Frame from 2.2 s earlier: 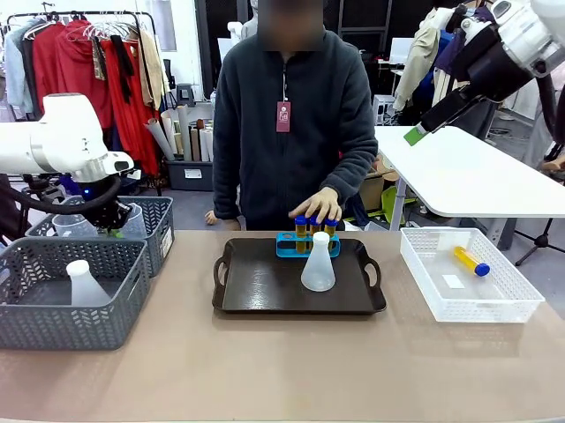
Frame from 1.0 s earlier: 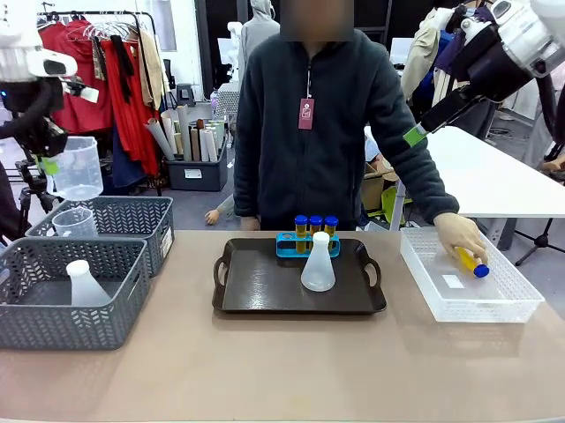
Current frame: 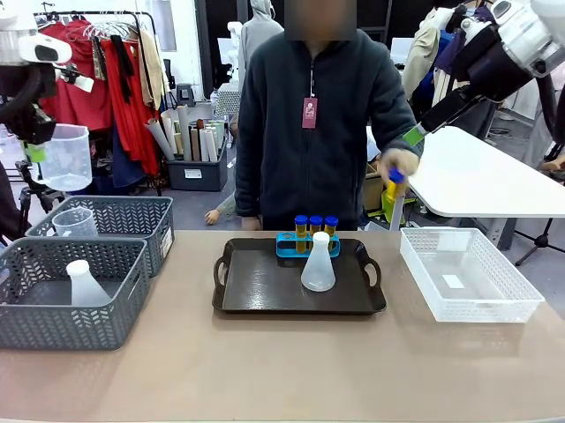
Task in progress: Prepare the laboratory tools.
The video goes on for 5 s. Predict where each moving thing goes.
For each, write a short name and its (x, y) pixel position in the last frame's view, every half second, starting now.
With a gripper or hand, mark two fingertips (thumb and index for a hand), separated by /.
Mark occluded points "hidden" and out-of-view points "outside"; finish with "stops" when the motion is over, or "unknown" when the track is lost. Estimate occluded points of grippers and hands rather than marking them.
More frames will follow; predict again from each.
clear plastic measuring jug with handle: (64, 157) (60, 97) (111, 79) (162, 61) (206, 64) (241, 100) (248, 105) (270, 134) (267, 145) (245, 138) (235, 137)
yellow test tube with blue cap: (394, 186) (316, 110) hidden hidden hidden hidden (312, 19) (302, 97) (298, 158) (290, 217) (288, 234)
hand on the left: (259, 235)/(252, 244) (253, 236)/(247, 245) (249, 237)/(243, 246) (245, 238)/(239, 247) (243, 239)/(237, 248) stops
hand on the right: (388, 182)/(398, 177) (315, 116)/(321, 89) outside outside outside outside (318, 12)/(316, 1) (302, 100)/(306, 69) (298, 163)/(303, 138) (290, 203)/(292, 219) (285, 219)/(291, 232)
robot's left gripper: (39, 161)/(34, 159) (27, 94)/(22, 91) (54, 31)/(50, 27) (135, 38)/(132, 33) (189, 69)/(188, 65) (222, 105)/(222, 102) (225, 108)/(224, 105) (256, 148)/(256, 145) (245, 150)/(244, 147) (221, 143)/(221, 140) (211, 143)/(210, 139)

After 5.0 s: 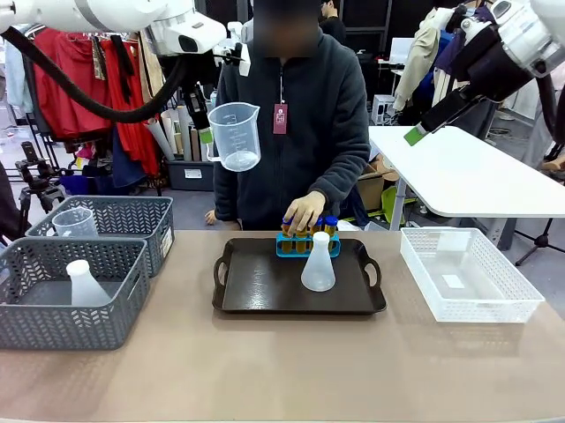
clear plastic measuring jug with handle: (235, 137) (236, 138) (263, 172) (280, 220) (269, 238) (267, 246) (268, 256) (268, 263) stops
hand on the right: (285, 219)/(291, 232) (317, 181)/(336, 189) (334, 214)/(340, 224) outside outside outside outside outside outside outside outside
robot's left gripper: (211, 143)/(210, 139) (212, 145)/(212, 141) (240, 177)/(240, 174) (256, 222)/(256, 219) (247, 241)/(247, 238) (245, 251)/(245, 247) (247, 259)/(247, 255) (246, 267)/(246, 263) (245, 272)/(245, 267) (244, 270)/(245, 253) (243, 261)/(244, 238)

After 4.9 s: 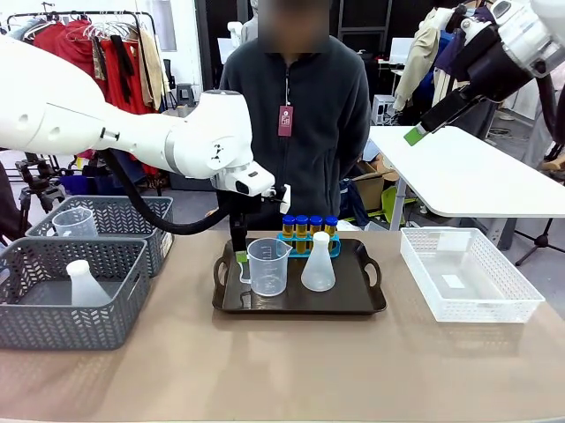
robot's left gripper: (243, 263)/(244, 240) (241, 251)/(242, 227) (242, 252)/(243, 229) (247, 248)/(248, 226) (237, 194)/(238, 173) (206, 150)/(205, 130) (191, 123)/(184, 104) (191, 120)/(182, 102) stops

